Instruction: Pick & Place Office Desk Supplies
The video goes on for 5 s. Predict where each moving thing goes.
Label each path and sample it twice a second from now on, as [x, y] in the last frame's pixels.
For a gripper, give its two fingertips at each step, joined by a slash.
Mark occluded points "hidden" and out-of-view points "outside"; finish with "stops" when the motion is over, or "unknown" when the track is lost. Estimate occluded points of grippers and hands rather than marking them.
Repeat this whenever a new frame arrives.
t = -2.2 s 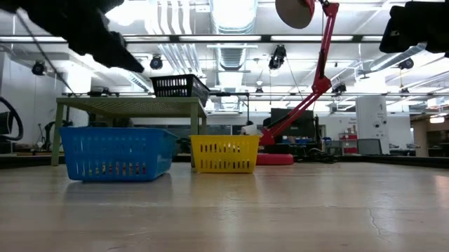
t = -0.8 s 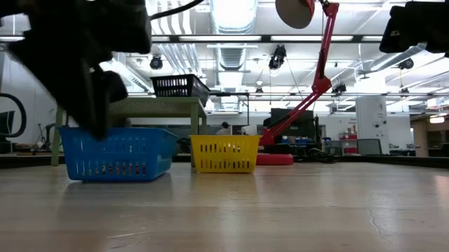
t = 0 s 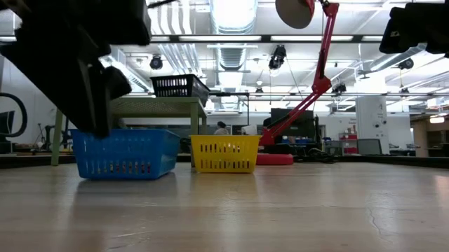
blue plastic basket: [125, 154] [126, 154] [128, 154] [128, 154] [128, 154] [129, 129] [130, 103] [131, 78] [130, 24] [112, 24] [113, 36]
robot's left gripper: [104, 138]/[90, 131] [130, 132]/[119, 133] [142, 121]/[133, 123] [127, 143]/[119, 147] [124, 146]/[121, 148] [124, 146]/[124, 147] [142, 111]/[141, 111] [134, 67]/[134, 67] [132, 3]/[131, 2] [110, 14]/[110, 13] [111, 25]/[110, 25]

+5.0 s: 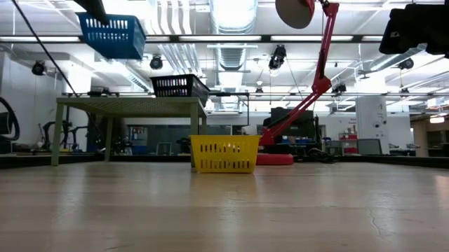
blue plastic basket: [113, 36] [122, 56] [131, 73] [136, 83] [137, 84] [134, 85] stops
robot's left gripper: [111, 25]/[110, 25] [121, 42]/[120, 42] [128, 71]/[127, 71] [130, 80]/[129, 81] [135, 78]/[135, 78] [131, 81]/[130, 81] [131, 81]/[127, 81] [133, 76]/[127, 76] [140, 58]/[133, 56] [169, 53]/[160, 53] [204, 108]/[197, 112]

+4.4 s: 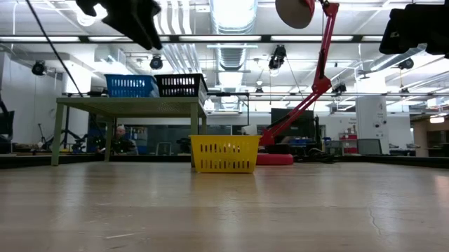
yellow plastic basket: [224, 153] [224, 153] [224, 153] [224, 153] [222, 153] [219, 153] [218, 152] [221, 140] [225, 114] [213, 72] [180, 44]
robot's left gripper: [160, 51]/[150, 51] [198, 98]/[190, 101] [211, 119]/[204, 121] [208, 138]/[201, 142] [205, 145]/[200, 150] [202, 148]/[199, 151] [202, 148]/[202, 149] [205, 138]/[205, 138] [207, 117]/[207, 118] [205, 68]/[205, 68] [165, 11]/[165, 11]

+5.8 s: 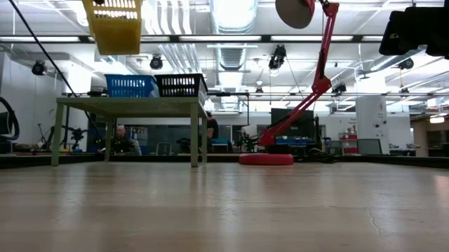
yellow plastic basket: [115, 23] [116, 26] [106, 37] [91, 51] [97, 59] [98, 61] [118, 61] [114, 60] [107, 57] [105, 54] [97, 54]
robot's left gripper: [106, 6]/[106, 6] [111, 11]/[111, 11] [112, 22]/[112, 22] [109, 38]/[110, 38] [119, 44]/[120, 44] [121, 45]/[122, 45] [128, 49]/[129, 49] [111, 51]/[111, 51] [103, 48]/[103, 48] [101, 46]/[101, 46] [98, 45]/[98, 45]

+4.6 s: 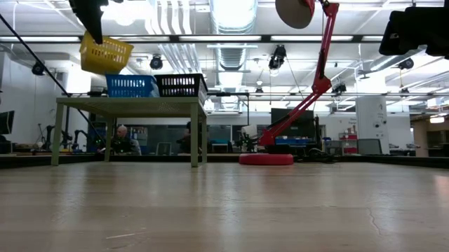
blue plastic basket: [133, 88] [133, 88] [133, 88] [134, 88] [139, 88] [144, 88] [144, 88] [144, 88] [144, 88] [149, 89] [149, 89]
yellow plastic basket: [105, 54] [95, 55] [83, 74] [86, 84] [97, 85] [101, 84] [101, 75] [100, 67] [93, 77] [98, 85] [96, 86]
black plastic basket: [182, 88] [182, 88] [182, 88] [183, 88] [185, 88] [189, 88] stops
robot's left gripper: [101, 45]/[101, 45] [96, 46]/[97, 46] [83, 65]/[84, 65] [87, 79]/[87, 79] [99, 80]/[99, 81] [100, 80]/[100, 80] [91, 74]/[91, 74] [80, 50]/[80, 50] [76, 66]/[76, 66] [82, 79]/[81, 80] [82, 79]/[78, 80]

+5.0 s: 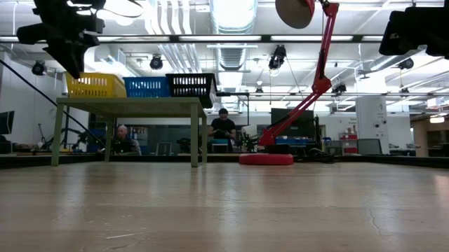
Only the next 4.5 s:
robot's left gripper: [82, 79]/[78, 80] [86, 74]/[78, 75] [92, 59]/[85, 60] [116, 32]/[112, 26] [164, 5]/outside [177, 12]/[174, 11] [171, 29]/[171, 29] [122, 33]/[122, 33] [111, 47]/[111, 47] [113, 61]/[112, 61]

